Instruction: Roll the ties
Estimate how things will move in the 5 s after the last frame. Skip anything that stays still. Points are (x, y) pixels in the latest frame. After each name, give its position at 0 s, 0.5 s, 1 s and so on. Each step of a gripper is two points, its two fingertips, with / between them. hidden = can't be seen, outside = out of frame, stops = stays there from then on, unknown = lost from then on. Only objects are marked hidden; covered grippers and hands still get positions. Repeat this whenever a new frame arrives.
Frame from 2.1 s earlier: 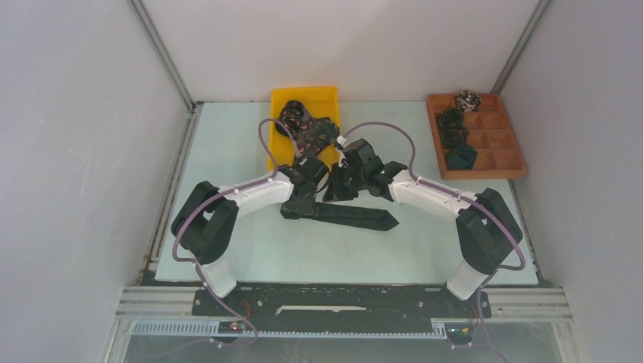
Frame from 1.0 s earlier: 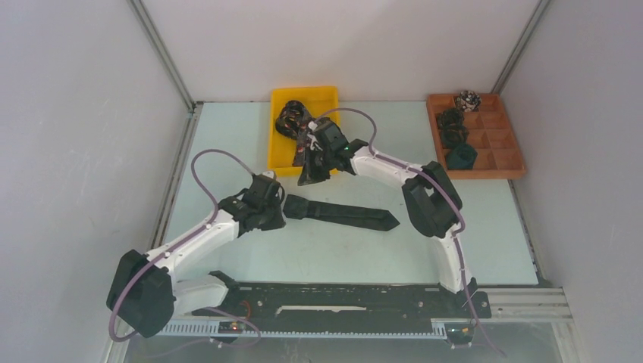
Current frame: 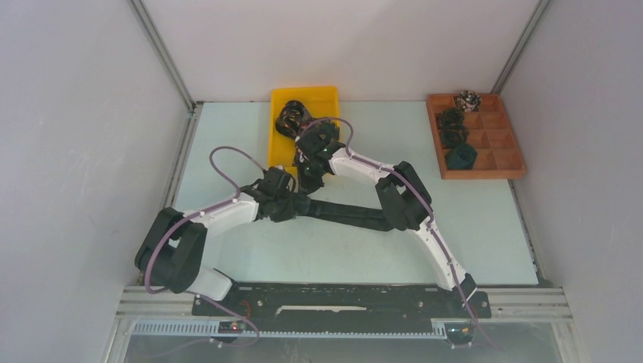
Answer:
robot's left gripper: (293, 217)/(294, 216) (296, 211)/(296, 211) (291, 211)/(294, 210) (278, 208)/(288, 206) (268, 203)/(288, 198) (274, 206)/(292, 201) (281, 207)/(298, 202) (290, 208)/(303, 205) (298, 207)/(303, 205) (293, 204)/(298, 203) (289, 204)/(293, 203)
robot's right gripper: (300, 196)/(300, 196) (299, 196)/(299, 196) (301, 195)/(301, 195) (308, 182)/(308, 182) (310, 195)/(312, 195) (304, 200)/(305, 200) (309, 205)/(309, 205) (310, 205)/(310, 205) (309, 205)/(309, 205) (310, 205)/(310, 205) (311, 213)/(311, 213)

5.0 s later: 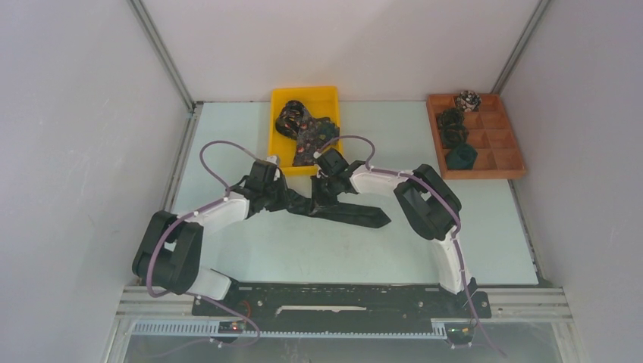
robot's left gripper: (289, 204)/(293, 203) (282, 204)/(286, 204) (280, 202)/(284, 201) (278, 203)/(283, 202) (278, 202)/(282, 201) (276, 200)/(281, 201) (282, 202)/(286, 203) (289, 204)/(295, 206) (292, 207)/(307, 213) (292, 202)/(312, 208) (268, 195)/(292, 195)
robot's right gripper: (311, 213)/(311, 213) (309, 212)/(309, 212) (320, 200)/(320, 200) (321, 207)/(321, 207) (324, 210)/(324, 210) (328, 209)/(328, 209) (336, 201)/(336, 201) (340, 198)/(340, 198) (340, 198)/(340, 198) (340, 197)/(340, 197) (333, 194)/(333, 194)

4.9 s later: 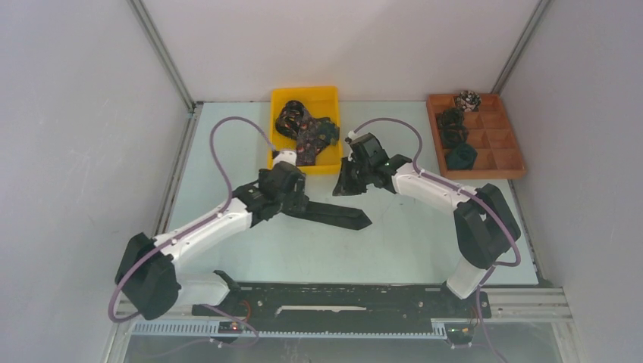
robot's left gripper: (274, 195)/(298, 197) (257, 202)/(280, 197) (265, 203)/(287, 197) (269, 205)/(290, 200) (271, 206)/(292, 202) (275, 207)/(295, 202) (283, 208)/(301, 204) (294, 206)/(302, 204) (298, 204)/(302, 203) (292, 199)/(297, 199) (288, 196)/(293, 197)
robot's right gripper: (334, 193)/(334, 193) (314, 187)/(314, 187) (299, 199)/(299, 199) (298, 203)/(298, 203) (299, 204)/(299, 204) (305, 206)/(305, 206) (306, 207)/(306, 207) (307, 206)/(307, 206) (310, 206)/(310, 206) (312, 207)/(312, 207) (322, 203)/(322, 203)

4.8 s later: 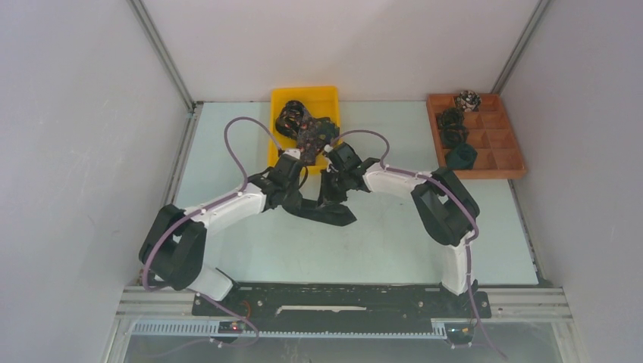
robot's left gripper: (288, 197)/(294, 198) (288, 198)/(293, 199) (289, 201)/(294, 202) (295, 202)/(300, 204) (299, 205)/(308, 211) (302, 201)/(320, 213) (269, 194)/(293, 198) (257, 203)/(280, 199) (262, 203)/(284, 198) (272, 206)/(292, 202) (282, 209)/(300, 206)
robot's right gripper: (318, 206)/(318, 206) (332, 201)/(332, 201) (339, 200)/(339, 200) (343, 200)/(343, 200) (346, 196)/(346, 196) (346, 195)/(346, 195) (332, 198)/(332, 198) (311, 198)/(311, 198) (304, 199)/(304, 199) (306, 204)/(306, 204) (313, 210)/(313, 210)

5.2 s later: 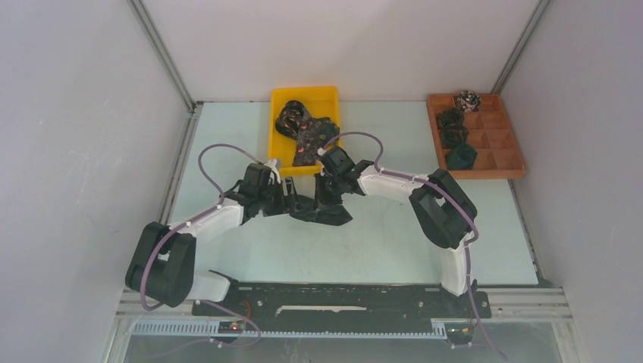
robot's left gripper: (285, 210)/(303, 207) (294, 212)/(308, 210) (302, 210)/(308, 209) (293, 203)/(299, 203) (289, 200)/(295, 202) (290, 198)/(295, 199) (299, 196)/(304, 199) (309, 197)/(314, 200) (316, 201)/(326, 207) (322, 201)/(337, 209) (317, 189)/(336, 196)
robot's right gripper: (313, 210)/(313, 210) (315, 211)/(315, 211) (316, 210)/(316, 210) (321, 208)/(321, 208) (339, 205)/(339, 205) (348, 198)/(348, 198) (357, 197)/(357, 197) (370, 194)/(370, 194) (376, 193)/(376, 193) (380, 188)/(380, 188) (385, 178)/(398, 180)

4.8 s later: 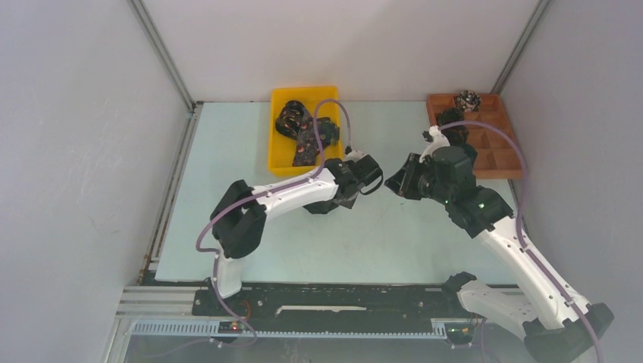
dark green tie: (320, 200) (320, 200) (320, 200) (320, 200) (320, 200) (319, 200) (318, 200) (320, 200) (324, 195) (343, 180) (390, 155)
robot's left gripper: (322, 192)/(340, 199) (289, 188)/(309, 192) (281, 194)/(296, 194) (293, 199)/(307, 199) (296, 202)/(308, 202) (299, 202)/(311, 203) (300, 203)/(312, 203) (298, 203)/(310, 203) (286, 199)/(299, 200) (263, 199)/(277, 200) (260, 203)/(274, 205)
robot's right gripper: (387, 182)/(389, 182) (370, 180)/(392, 185) (341, 193)/(360, 199) (330, 199)/(347, 205) (323, 196)/(337, 201) (320, 199)/(332, 203) (322, 201)/(328, 204) (324, 201)/(327, 203) (330, 196)/(332, 198) (342, 186)/(345, 188) (394, 158)/(396, 160)

